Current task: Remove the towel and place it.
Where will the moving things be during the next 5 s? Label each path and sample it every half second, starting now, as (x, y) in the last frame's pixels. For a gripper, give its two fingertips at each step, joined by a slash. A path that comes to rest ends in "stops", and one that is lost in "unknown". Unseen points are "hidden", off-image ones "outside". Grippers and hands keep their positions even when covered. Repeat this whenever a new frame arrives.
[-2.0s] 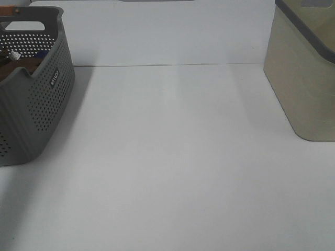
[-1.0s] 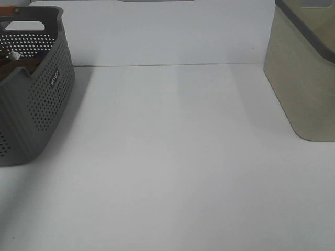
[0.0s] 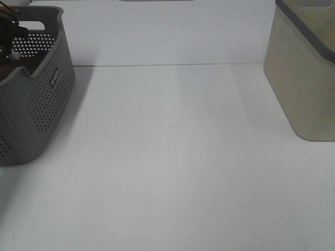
brown towel: (19, 67) (19, 67) (19, 67) (19, 67) (19, 66) (17, 59) (14, 47) (20, 36) (51, 35) (93, 38) (135, 41)
left gripper: (0, 61)/(7, 60) (0, 63)/(10, 62) (0, 65)/(12, 64) (2, 66)/(11, 65) (5, 64)/(8, 64) (2, 42)/(5, 42) outside outside outside outside outside

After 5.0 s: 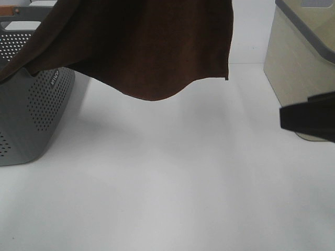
brown towel: (135, 41) (139, 42) (138, 41) (138, 41) (139, 40) (146, 38) (168, 41) (210, 45) (188, 53) (179, 46) (170, 39)
right gripper: (280, 118)/(309, 107) (244, 65)/(272, 61) (232, 53)/(254, 52) (215, 52)/(238, 53) (213, 60)/(227, 59) (230, 47)/(234, 48) (282, 26)/(284, 29) outside outside outside outside

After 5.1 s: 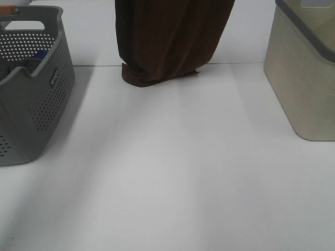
brown towel: (167, 38) (187, 49) (186, 63) (191, 92) (183, 136) (181, 140) (171, 84) (154, 50) (144, 28) (176, 43) (180, 48)
left gripper: outside outside (113, 24)/(117, 24) (107, 61)/(112, 61) (93, 135)/(99, 135) (97, 116)/(103, 116) (102, 25)/(107, 25) outside outside outside outside
right gripper: outside outside (263, 32)/(266, 35) (281, 79)/(285, 82) (297, 153)/(302, 157) (292, 140)/(297, 144) (264, 35)/(267, 39) outside outside outside outside

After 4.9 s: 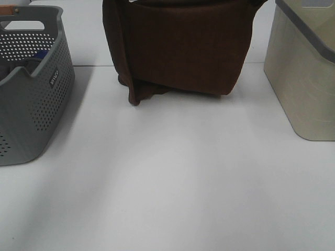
brown towel: (179, 46) (188, 60) (190, 103) (185, 144) (179, 167) (171, 178) stops
left gripper: outside (116, 38)/(121, 38) (103, 75)/(109, 75) (86, 141)/(94, 139) (74, 203)/(86, 199) (54, 224)/(92, 240) (52, 167)/(100, 183) (57, 103)/(105, 108) (74, 86)/(117, 90) (95, 81)/(132, 86) (98, 80)/(134, 84)
right gripper: outside (284, 54)/(288, 57) (297, 104)/(302, 108) (313, 156)/(319, 162) (321, 179)/(329, 188) (320, 194)/(334, 202) (298, 139)/(320, 147) (273, 70)/(301, 77) (241, 65)/(265, 67) (208, 82)/(228, 81) (197, 96)/(215, 95)

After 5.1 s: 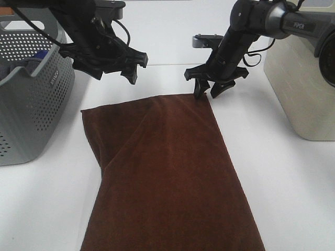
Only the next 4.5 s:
brown towel: (170, 178) (170, 178) (172, 178) (183, 175) (188, 174) (188, 174) (188, 173) (185, 169) (180, 160) (177, 151)
left gripper: (98, 79)/(133, 84) (100, 79)/(135, 84) (101, 78)/(136, 82) (112, 86)/(144, 90) (110, 92)/(137, 94) (107, 101)/(131, 102) (114, 102)/(129, 102) (124, 87)/(128, 87) (130, 60)/(133, 60) (134, 43)/(137, 42)
right gripper: (196, 98)/(214, 97) (197, 100)/(205, 100) (212, 100)/(215, 100) (225, 87)/(228, 87) (232, 86)/(235, 86) (232, 86)/(235, 86) (231, 86)/(234, 86) (231, 81)/(234, 81) (228, 63)/(232, 63) (223, 44)/(227, 45)

